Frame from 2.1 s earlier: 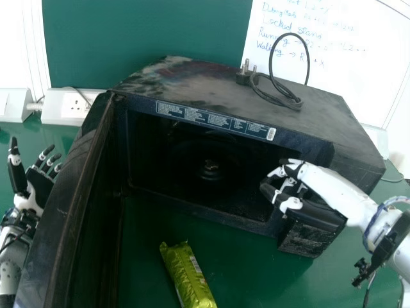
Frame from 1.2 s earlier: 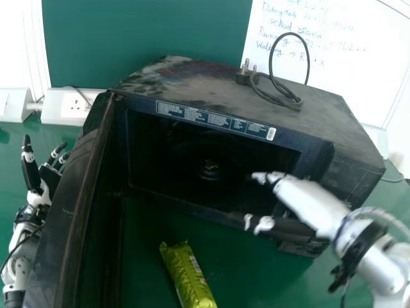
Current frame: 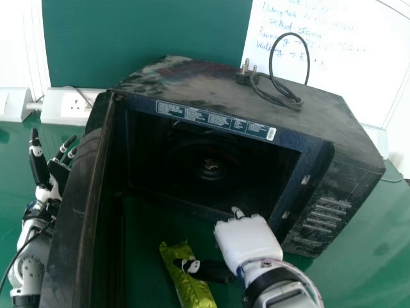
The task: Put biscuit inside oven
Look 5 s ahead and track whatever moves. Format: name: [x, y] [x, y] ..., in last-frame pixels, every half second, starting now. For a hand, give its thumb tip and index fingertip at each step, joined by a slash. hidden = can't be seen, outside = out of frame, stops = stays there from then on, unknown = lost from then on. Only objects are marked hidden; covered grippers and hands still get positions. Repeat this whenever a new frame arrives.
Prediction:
left robot hand: [34, 130]/[75, 137] [38, 129]/[80, 137] [43, 128]/[84, 136] [48, 126]/[88, 136] [50, 126]/[90, 136] stops
right robot hand: [174, 262]/[217, 246] [177, 282]/[210, 251] [172, 288]/[202, 255] [163, 291]/[196, 260] [165, 293]/[198, 263] [177, 285]/[205, 268] [173, 281]/[201, 268] [171, 277]/[197, 265] [169, 273]/[194, 262] [186, 255]/[209, 251] [204, 231]/[222, 236]

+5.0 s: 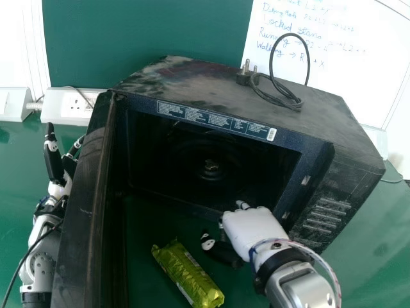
yellow-green biscuit packet: [188, 275] [188, 275] [188, 275] [188, 275] [189, 276] [190, 276] [191, 276] [193, 277] [198, 278] [200, 277] [201, 276]
right robot hand: [204, 231]/[222, 236] [167, 266]/[194, 243] [163, 270]/[190, 255] [159, 274]/[189, 253] [162, 271]/[192, 253] [169, 264]/[195, 255] [166, 264]/[194, 255] [168, 263]/[196, 255] [176, 268]/[205, 255] [181, 275]/[213, 255] [181, 274]/[211, 257]

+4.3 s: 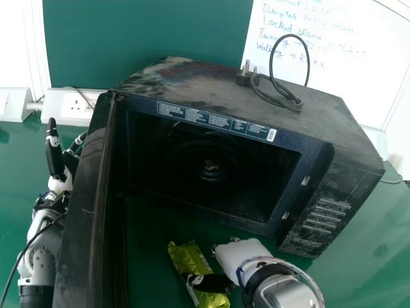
yellow-green biscuit packet: [199, 277] [200, 277] [202, 276] [203, 274] [207, 269] [211, 264] [220, 260] [230, 258] [231, 258] stops
right robot hand: [181, 276]/[214, 255] [181, 274]/[212, 256] [181, 273]/[210, 257] [182, 270]/[209, 258] [186, 264]/[212, 253] [190, 258]/[215, 248] [201, 256]/[225, 246] [209, 258]/[236, 243] [211, 260]/[239, 241] [216, 254]/[239, 242] [215, 251]/[238, 243]

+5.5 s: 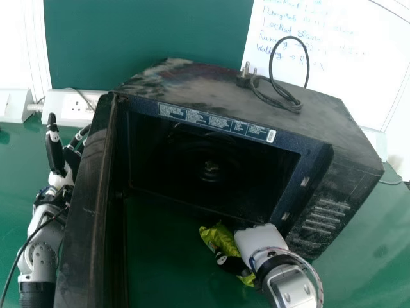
yellow-green biscuit packet: [231, 254] [238, 257] [234, 250] [231, 236] [228, 208] [224, 183] [217, 171] [211, 158] [207, 160] [204, 164] [203, 169]
right robot hand: [217, 252]/[238, 243] [224, 252]/[245, 243] [220, 240]/[244, 231] [218, 223]/[243, 215] [217, 196]/[241, 188] [213, 173]/[235, 165] [206, 162]/[227, 153] [200, 151]/[218, 141] [198, 158]/[218, 140] [200, 165]/[221, 142] [205, 172]/[227, 150]

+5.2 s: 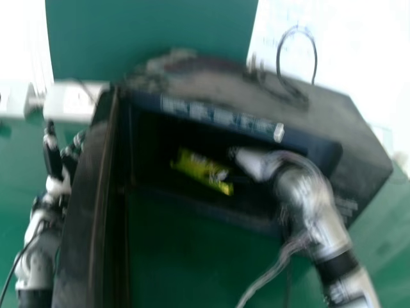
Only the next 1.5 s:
black oven door: [92, 219] [90, 219] [90, 219] [110, 220]
left robot hand: [50, 121]/[87, 131] [44, 123]/[82, 135] [35, 122]/[78, 133] [28, 118]/[79, 134]
right robot hand: [208, 175]/[230, 153] [229, 177]/[245, 143] [274, 167]/[264, 133] [373, 119]/[369, 83]

